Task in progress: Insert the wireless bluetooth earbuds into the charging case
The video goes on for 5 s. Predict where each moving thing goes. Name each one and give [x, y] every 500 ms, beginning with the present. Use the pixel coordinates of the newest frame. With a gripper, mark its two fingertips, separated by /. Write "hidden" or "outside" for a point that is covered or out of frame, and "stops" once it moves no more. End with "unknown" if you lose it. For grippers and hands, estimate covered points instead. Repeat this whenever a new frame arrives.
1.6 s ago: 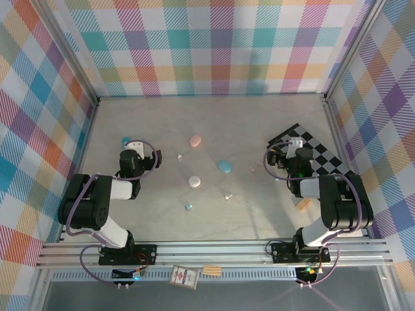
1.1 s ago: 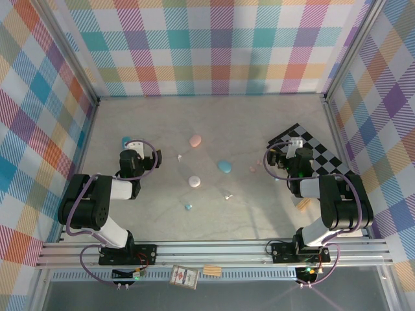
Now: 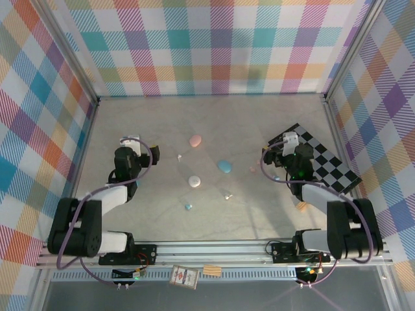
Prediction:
white charging case: [195, 181] [195, 181] [195, 181] [195, 181] hidden hidden hidden hidden [212, 145] [214, 146] [216, 147]
robot's left gripper: [132, 147]/[154, 146] [139, 138]/[161, 138] [135, 154]/[156, 149] [135, 157]/[155, 152] [137, 157]/[157, 152] [167, 150]/[181, 148] [203, 146]/[209, 145] [209, 146]/[213, 146] [212, 148]/[213, 147] [215, 144]/[215, 147] [217, 148]/[217, 152]
robot's right gripper: [266, 147]/[287, 143] [222, 173]/[232, 153] [201, 195]/[199, 174] [197, 193]/[194, 179] [197, 189]/[195, 180] [208, 164]/[209, 154] [211, 153]/[213, 142] [210, 153]/[212, 143] [209, 154]/[213, 140] [220, 164]/[223, 142] [222, 150]/[225, 135]

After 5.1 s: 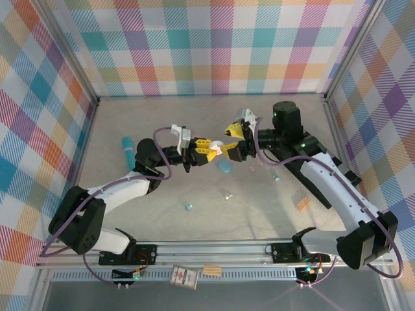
white charging case: [216, 147] [214, 149] [214, 151] [216, 152] [216, 152] [217, 150] [217, 151] [217, 151] [217, 153] [213, 162] [201, 168]
robot's left gripper: [216, 148]/[216, 151] [213, 147]/[214, 150] [212, 150]/[213, 154] [216, 153]/[216, 157] [218, 153]/[218, 157] [219, 149]/[219, 158] [222, 153]/[222, 161] [224, 155]/[224, 159] [223, 156]/[224, 161] [219, 164]/[220, 168] [204, 171]/[205, 175]
robot's right gripper: [221, 149]/[225, 134] [219, 138]/[227, 124] [223, 133]/[236, 117] [218, 153]/[221, 140] [218, 155]/[218, 148] [218, 153]/[219, 148] [219, 153]/[219, 149] [218, 153]/[219, 149] [219, 150]/[223, 136] [221, 146]/[233, 124] [236, 164]/[254, 157]

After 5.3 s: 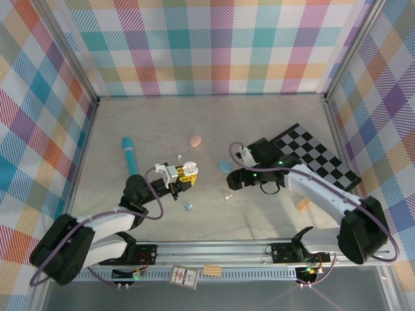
white charging case: [190, 169] [179, 166] [178, 165] [176, 165] [175, 165] [173, 166] [176, 167] [178, 168] [183, 169] [199, 169] [213, 168]
robot's left gripper: [194, 171]/[196, 175] [181, 166]/[184, 170] [181, 166]/[184, 169] [181, 165]/[184, 169] [175, 165]/[178, 169] [177, 167]/[180, 171] [178, 168]/[181, 172] [181, 170]/[183, 174] [186, 171]/[189, 175] [202, 171]/[204, 175] [217, 170]/[219, 174]
robot's right gripper: [230, 183]/[246, 177] [219, 191]/[233, 185] [218, 197]/[232, 192] [221, 205]/[235, 199] [220, 198]/[233, 192] [223, 200]/[231, 197] [224, 200]/[230, 197] [228, 198]/[231, 196] [227, 184]/[231, 183] [223, 166]/[226, 166] [216, 162]/[219, 162]

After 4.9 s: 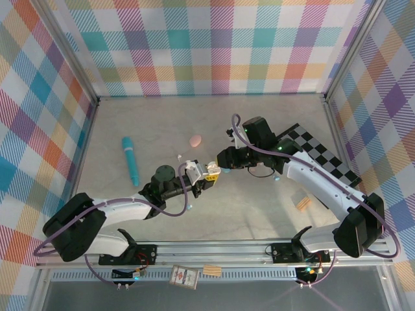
white charging case: [213, 168] [214, 167] [213, 166] [213, 164] [212, 162] [212, 160] [213, 161] [214, 159] [193, 150] [168, 138] [153, 132]
white earbud: hidden [216, 165] [215, 164] [217, 163] [216, 162] [214, 161] [215, 162] [216, 161] [196, 151] [171, 139] [157, 132]
robot's left gripper: [216, 171]/[218, 175] [217, 169]/[219, 173] [216, 168]/[218, 172] [216, 166]/[219, 170] [216, 165]/[218, 169] [216, 162]/[218, 166] [216, 163]/[218, 166] [218, 162]/[220, 166] [213, 159]/[216, 162] [172, 140]/[176, 142] [142, 126]/[146, 126]
robot's right gripper: [217, 162]/[220, 162] [215, 162]/[218, 162] [214, 161]/[217, 161] [218, 161]/[220, 161] [216, 158]/[218, 158] [214, 158]/[216, 158] [214, 158]/[217, 158] [218, 158]/[225, 158] [225, 156]/[238, 155] [214, 155]/[228, 155] [182, 157]/[195, 154]

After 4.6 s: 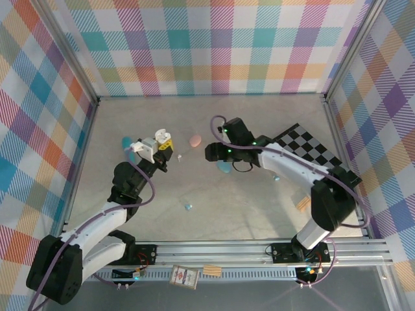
white charging case: [163, 136] [151, 131] [139, 125] [132, 121] [133, 121] [142, 124] [145, 132] [148, 140] [149, 143] [150, 144] [162, 147]
white earbud: [166, 137] [154, 131] [143, 125] [136, 121] [137, 121] [146, 124] [149, 132] [152, 141] [153, 144] [153, 145] [165, 148]
white earbud: [180, 157] hidden hidden hidden [188, 172] [218, 196] [222, 195] [226, 194] [227, 194] [227, 194] [228, 189]
robot's left gripper: [166, 138]/[170, 140] [137, 124]/[142, 124] [135, 124]/[138, 124] [136, 124]/[139, 124] [135, 123]/[139, 123] [148, 127]/[151, 128] [155, 133]/[159, 134] [153, 144]/[157, 145] [153, 146]/[157, 148] stops
robot's right gripper: [208, 155]/[222, 154] [177, 157]/[190, 154] [176, 156]/[185, 153] [178, 155]/[182, 154] [185, 167]/[190, 165] [217, 190]/[222, 188] [226, 195]/[235, 192] [220, 190]/[230, 188] [222, 193]/[229, 191] stops

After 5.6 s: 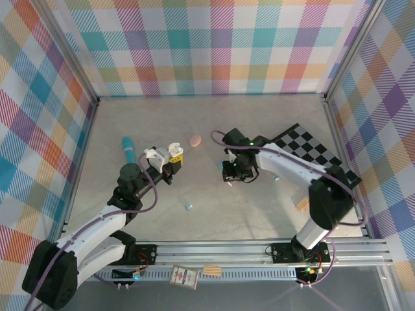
white charging case: [176, 150] [201, 157] [216, 156] [220, 154] [220, 153] [220, 153] [220, 152] [220, 151] [220, 151] [222, 153] [224, 154]
white earbud: [179, 151] [205, 159] [219, 158] [222, 156] [222, 155] [222, 155] [222, 154] [223, 153] [224, 152] [226, 154] [228, 156]
white earbud: [229, 183] [229, 166] [224, 156] [221, 154] [220, 154] [220, 154] [219, 154] [219, 154] [219, 154] [221, 155] [223, 157]
robot's left gripper: [178, 152]/[182, 155] [203, 160]/[206, 163] [219, 158]/[222, 161] [221, 156]/[224, 159] stops
robot's right gripper: [227, 180]/[231, 180] [228, 159]/[231, 160] [223, 152]/[225, 152] [222, 151]/[224, 152] [223, 150]/[225, 151] [224, 151]/[226, 152] [223, 152]/[229, 155] [230, 147]/[238, 152] [227, 153]/[235, 158] [220, 156]/[229, 160] [224, 150]/[234, 154]

